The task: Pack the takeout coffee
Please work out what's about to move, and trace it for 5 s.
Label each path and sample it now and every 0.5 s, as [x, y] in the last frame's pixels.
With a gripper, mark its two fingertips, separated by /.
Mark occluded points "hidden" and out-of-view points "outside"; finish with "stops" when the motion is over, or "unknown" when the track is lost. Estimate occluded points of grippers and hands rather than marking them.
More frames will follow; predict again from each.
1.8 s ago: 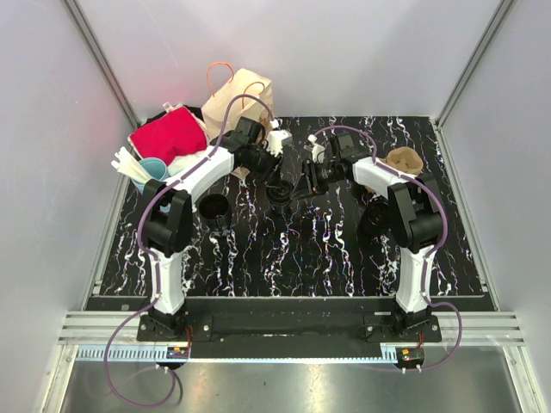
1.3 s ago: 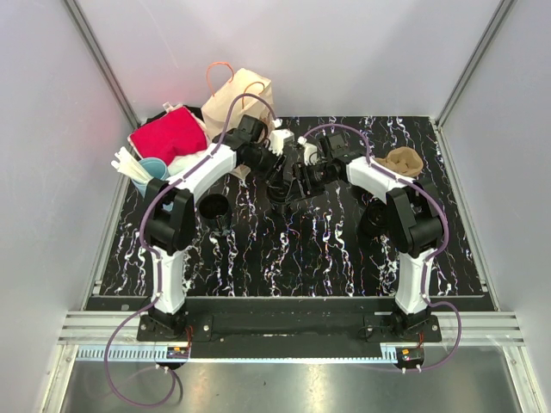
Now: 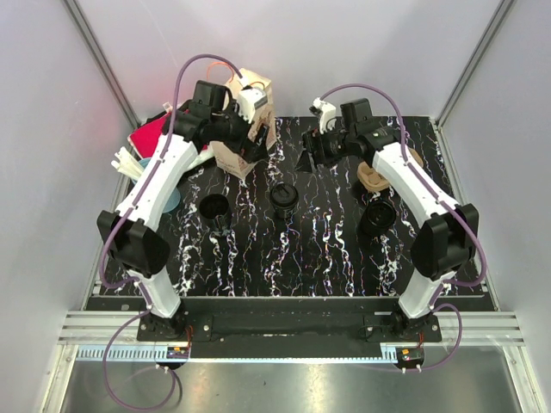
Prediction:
black lidded coffee cup: [283, 200] [283, 200] [283, 200] [283, 200] [283, 200] [284, 201] [282, 202] [287, 207] [295, 192] [303, 180] [308, 173]
robot's left gripper: [248, 139]/[268, 156] [221, 148]/[241, 164] [180, 157]/[204, 168] [182, 159]/[206, 169] [183, 161]/[207, 170] [183, 161]/[207, 170] [183, 161]/[206, 169] [181, 155]/[205, 164] [200, 109]/[223, 126] [228, 114]/[248, 132] [243, 120]/[250, 128]
robot's right gripper: [295, 170]/[310, 163] [289, 173]/[296, 156] [284, 190]/[282, 173] [281, 195]/[278, 182] [281, 190]/[277, 179] [280, 190]/[277, 180] [277, 188]/[277, 188] [284, 191]/[284, 191] [305, 172]/[305, 172] [317, 165]/[317, 165] [323, 158]/[323, 158]

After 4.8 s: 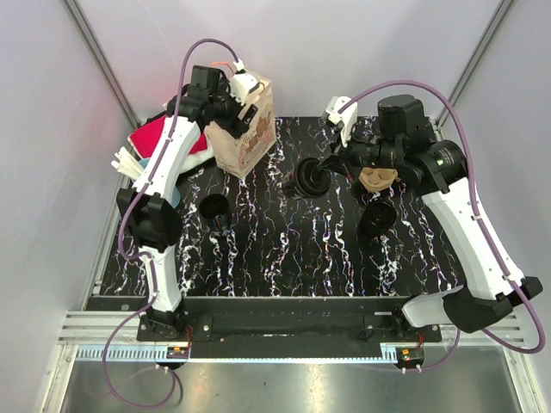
black lidded coffee cup: [307, 179] [310, 165] [330, 131] [346, 109] [339, 118] [324, 137] [310, 154] [296, 162] [291, 168] [290, 173] [290, 176]
paper bag with orange handles: [240, 123] [246, 126] [272, 141] [289, 168] [294, 178] [297, 180] stops
robot's left gripper: [230, 112]/[248, 128] [252, 127]/[252, 127] [269, 142]/[269, 142] [286, 169]/[286, 169] [298, 183]/[298, 183] [294, 176]/[304, 192] [282, 158]/[299, 187] [237, 138]/[260, 165] [217, 143]/[242, 165] [239, 124]/[261, 145] [249, 124]/[268, 144]
robot's right gripper: [321, 163]/[321, 163] [326, 150]/[326, 150] [345, 122]/[345, 122] [369, 100]/[369, 100] [361, 107]/[361, 107] [340, 128]/[340, 128] [327, 145]/[327, 145] [314, 151]/[314, 151] [306, 156]/[306, 156] [304, 163]/[304, 163] [303, 166]/[303, 166]

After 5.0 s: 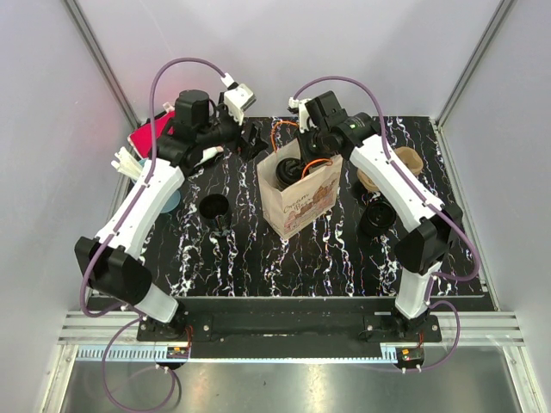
black lidded coffee cup: [290, 176] [289, 177] [289, 177] [289, 177] [287, 180] [284, 184] [284, 187] stops
robot's left gripper: [248, 124]/[268, 144] [255, 130]/[269, 144] [262, 123]/[278, 140] [275, 125]/[275, 125] stops
robot's right gripper: [304, 165]/[304, 165] [303, 167]/[303, 167] [303, 167]/[303, 167] [303, 168]/[303, 168] [300, 171]/[300, 171] [297, 175]/[297, 175] [297, 178]/[297, 178] stops

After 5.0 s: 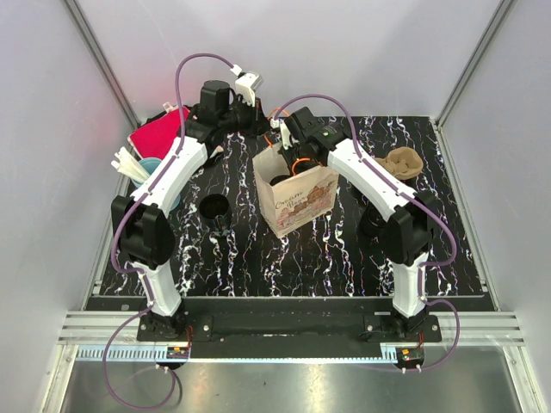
robot's right gripper: [294, 180]/[294, 180] [293, 181]/[293, 181] [293, 182]/[293, 182] [292, 182]/[292, 182] [292, 183]/[292, 183] [292, 183]/[292, 183] [292, 186]/[292, 186] [292, 186]/[292, 186] [288, 188]/[295, 184] [282, 190]/[299, 179] [276, 169]/[299, 153]

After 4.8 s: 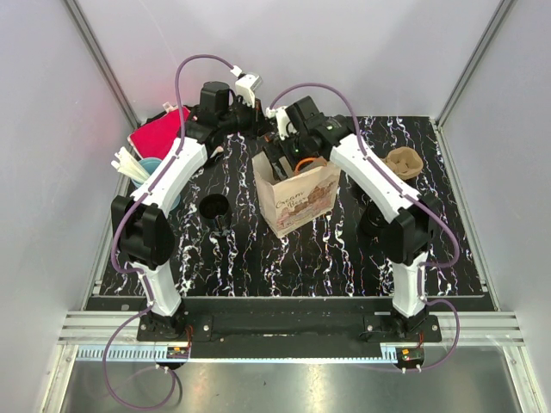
paper bag with orange handles: [296, 182] [296, 180] [297, 177] [299, 173] stops
robot's left gripper: [273, 128]/[273, 128] [274, 123]/[274, 123] [285, 113]/[285, 113] [293, 109]/[293, 109] [281, 103]/[302, 117] [198, 103]/[228, 118] [162, 136]/[195, 146] [138, 143]/[173, 147] [135, 160]/[166, 164] [139, 176]/[169, 181] [139, 180]/[166, 183]
robot's right gripper: [277, 177]/[299, 163] [280, 161]/[303, 143] [319, 122]/[348, 106] [339, 131]/[370, 119] [355, 132]/[386, 122] [365, 146]/[396, 136] [361, 157]/[390, 146] [375, 148]/[407, 141] [387, 148]/[418, 149] stops

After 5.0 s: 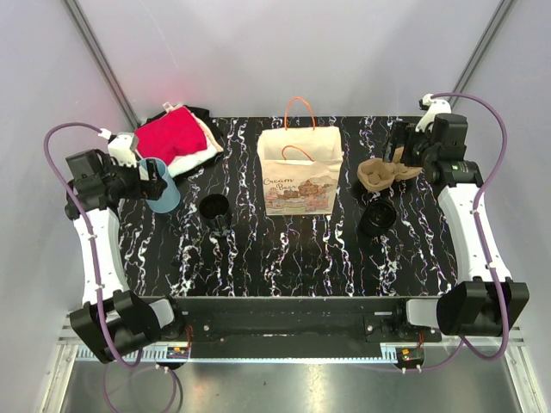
light blue holder cup: [158, 185] [158, 185] [158, 185] [158, 185] [158, 185] [161, 183] [174, 179] stops
white wrapped straw: [141, 170] [141, 170] [141, 170] [141, 170] [144, 170] [149, 157] [161, 116] hidden hidden hidden hidden
robot's left gripper: [138, 180]/[166, 183] [141, 184]/[166, 186] [144, 182]/[164, 183] [148, 179]/[156, 179] [151, 179]/[151, 179] [151, 154]/[151, 154] [167, 108]/[167, 108] [243, 102]/[243, 102] [303, 136]/[303, 136] [319, 147]/[319, 148] [321, 141]/[328, 156]

